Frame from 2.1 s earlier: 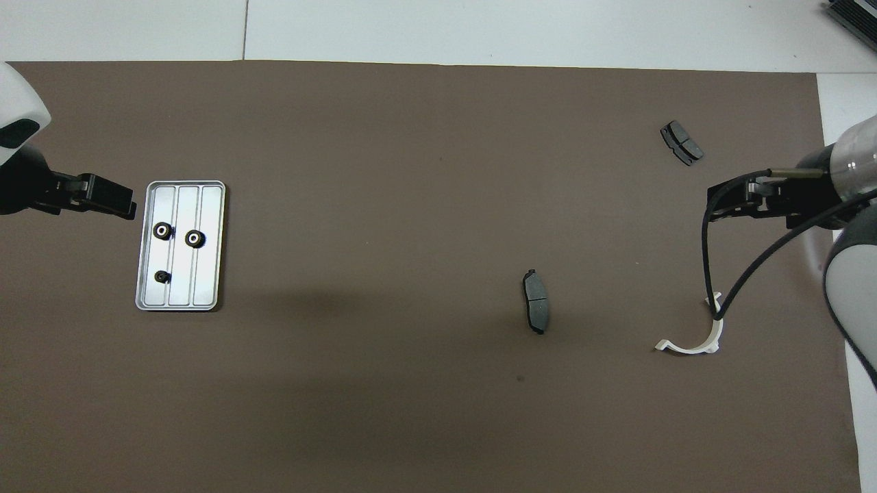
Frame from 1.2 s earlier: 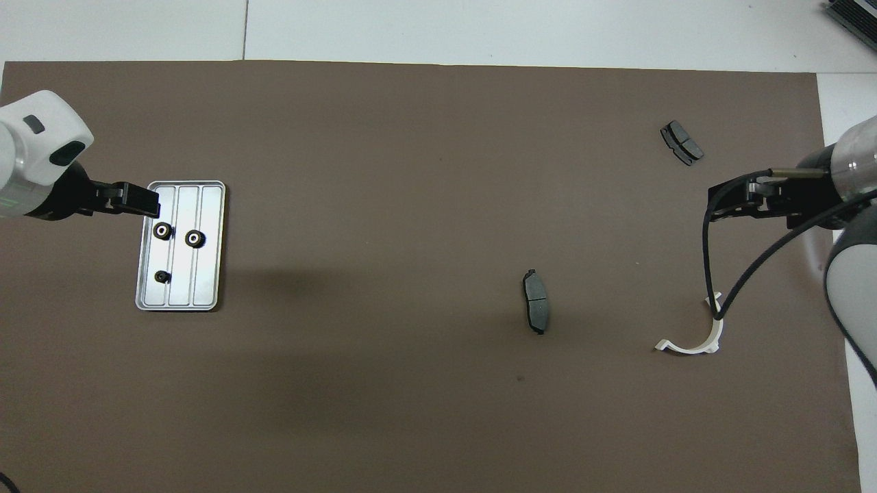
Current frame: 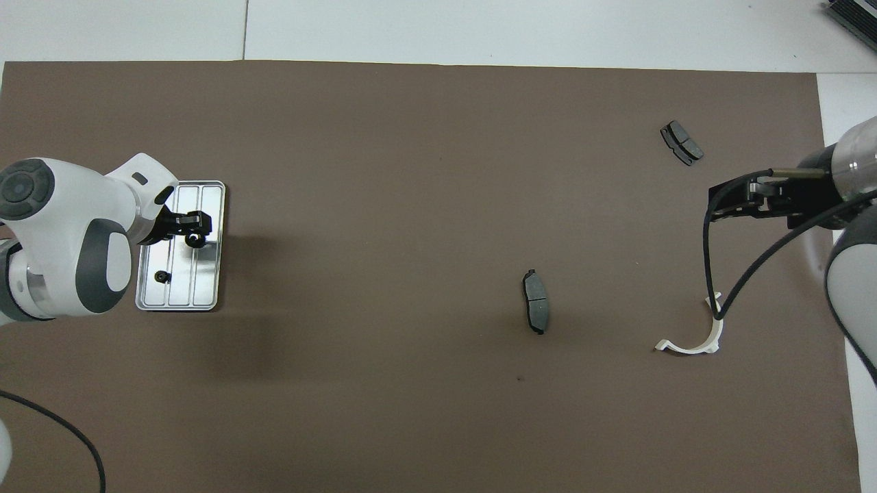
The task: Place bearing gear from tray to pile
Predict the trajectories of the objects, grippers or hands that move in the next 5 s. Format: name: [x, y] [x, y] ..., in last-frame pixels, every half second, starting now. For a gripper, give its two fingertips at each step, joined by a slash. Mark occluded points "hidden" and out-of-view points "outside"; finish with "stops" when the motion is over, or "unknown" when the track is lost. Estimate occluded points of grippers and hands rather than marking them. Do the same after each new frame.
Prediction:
black bearing gear with silver centre: [195, 238] [195, 238] [195, 238] [212, 212] [395, 244] hidden [401, 279] stops
robot's left gripper: [205, 227]/[173, 232] [204, 229]/[183, 233] [201, 223]/[183, 226] [294, 211]/[277, 216] [387, 248]/[370, 253] [412, 261]/[379, 270] [332, 200]/[289, 218] [206, 192]/[159, 202] [176, 219]/[132, 223] [178, 227]/[148, 231] [173, 228]/[155, 230]
robot's right gripper: [789, 219]/[715, 213] [788, 219]/[714, 213] [787, 214]/[713, 208] [786, 214]/[712, 207] [784, 210]/[710, 204] [782, 210]/[708, 204] [777, 211]/[704, 205] [777, 210]/[704, 204] [703, 200]/[635, 196] [551, 207]/[492, 196] [475, 238]/[423, 222]

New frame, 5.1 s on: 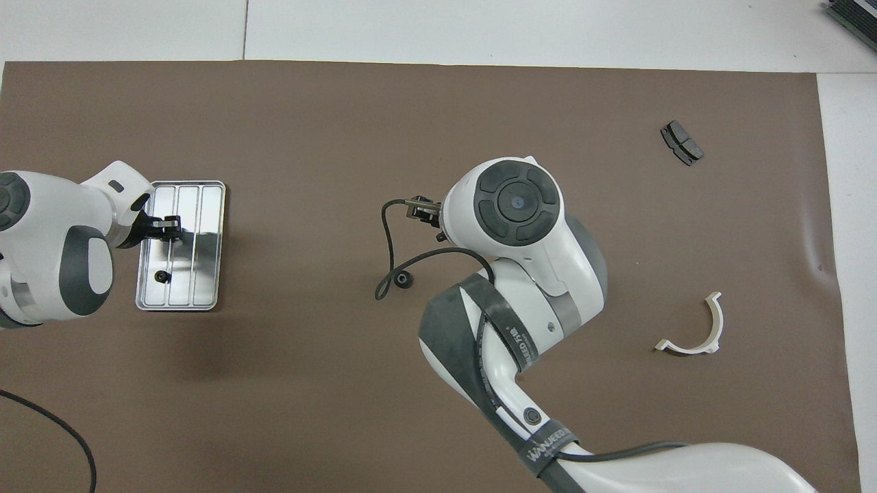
black bearing gear with silver centre: [401, 279] [401, 279] hidden hidden hidden hidden hidden [673, 240] [673, 240] [673, 240] hidden
black bearing gear with silver centre: [163, 230] [170, 225] [228, 203] [238, 205] [251, 206] [315, 222] [399, 258] [391, 271] stops
robot's left gripper: [173, 228]/[155, 229] [171, 207]/[153, 209] [229, 203]/[211, 207] [238, 205]/[220, 209] [240, 206]/[223, 210] [308, 218]/[291, 223] [390, 261]/[371, 264] [382, 238]/[333, 250] [242, 200]/[192, 212] [181, 236]/[133, 240] [175, 257]/[140, 260]
robot's right gripper: [461, 246]/[411, 230] [423, 261]/[377, 247] [423, 272]/[385, 261] [412, 279]/[395, 275] [415, 275]/[398, 271] [504, 248]/[486, 245] [611, 247]/[593, 247] [675, 242]/[658, 243] [680, 239]/[663, 239] [697, 229]/[654, 230] [621, 225]/[572, 221]

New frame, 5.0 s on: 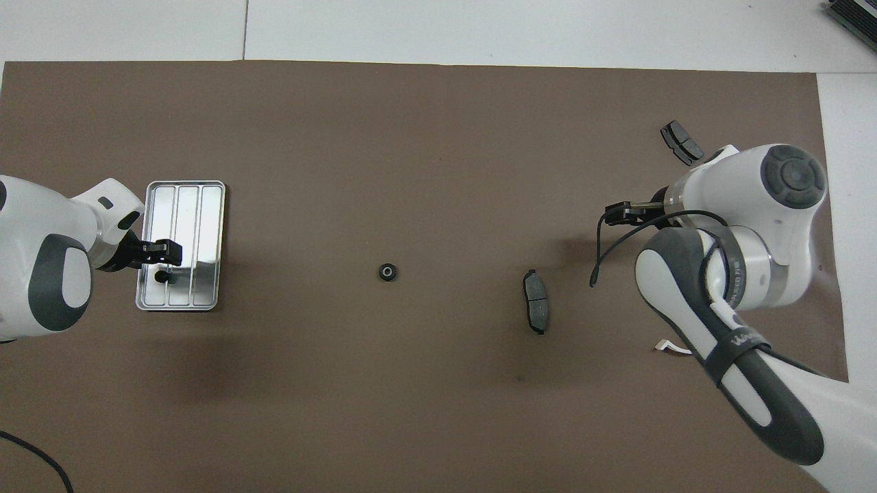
black bearing gear with silver centre: [388, 273] [388, 273] [388, 273] hidden hidden hidden hidden hidden hidden hidden [614, 281]
small black bearing gear: [162, 277] [162, 277] [162, 277] [162, 277] [162, 264] [169, 246] [173, 242] [209, 240] [299, 246] [359, 264] [391, 278]
robot's left gripper: [175, 257]/[140, 260] [176, 263]/[146, 265] [173, 265]/[151, 268] [168, 264]/[156, 265] [161, 238]/[149, 239] [171, 230]/[159, 232] [175, 230]/[163, 232] [196, 228]/[184, 231] [332, 245]/[320, 248] [395, 268]/[381, 272] [352, 204]/[306, 223]
robot's right gripper: [627, 224]/[579, 220] [538, 233]/[486, 226] [461, 242]/[410, 233] [419, 251]/[372, 242] [415, 264]/[368, 256] [412, 266]/[369, 259] [401, 265]/[383, 262] [423, 243]/[407, 240] [539, 226]/[522, 224] [610, 260]/[593, 260] [629, 271]/[599, 271]

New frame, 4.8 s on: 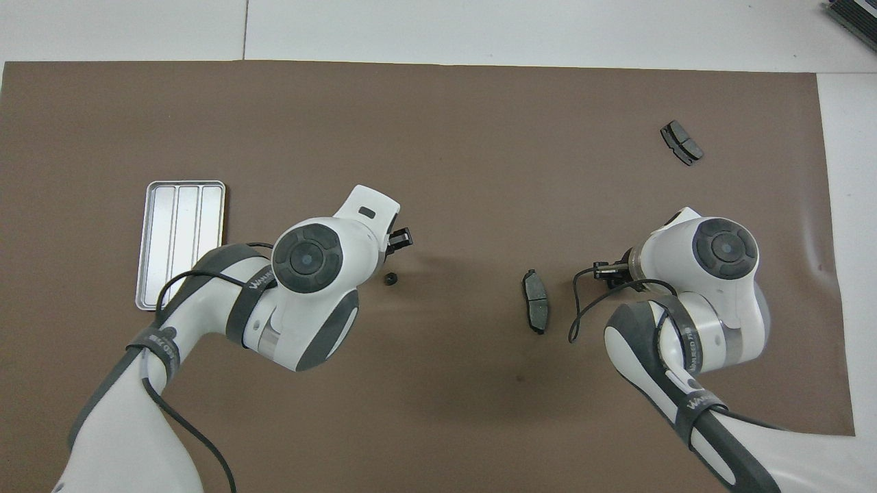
small black bearing gear: [391, 278] [391, 278] [391, 278] [391, 278] hidden hidden hidden hidden hidden hidden [607, 170]
robot's left gripper: [392, 237]/[360, 249] [241, 181]/[188, 198] [146, 208]/[84, 215] [125, 221]/[53, 228] [139, 231]/[69, 232] [148, 243]/[79, 241] stops
robot's right gripper: [625, 274]/[607, 274] [610, 254]/[561, 255] [533, 244]/[480, 241] [449, 258]/[398, 251] [420, 260]/[373, 251] [417, 273]/[377, 266] [404, 275]/[384, 271] [403, 276]/[391, 274] [471, 225]/[459, 222] [564, 180]/[552, 178] [614, 170]/[603, 169]

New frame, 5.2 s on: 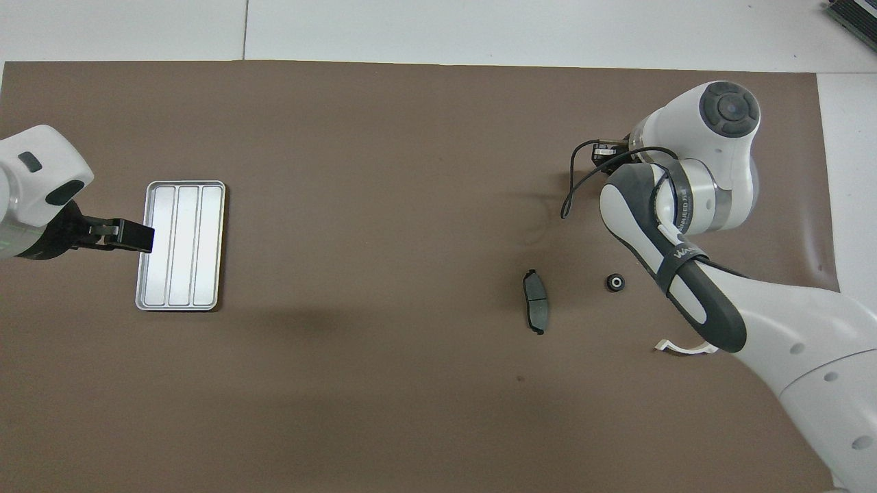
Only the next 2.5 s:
robot's right gripper: [619, 169]/[606, 166] [637, 161]/[591, 154] [672, 166]/[616, 160] [719, 181]/[652, 174] [759, 212]/[687, 203] [765, 238]/[694, 229]

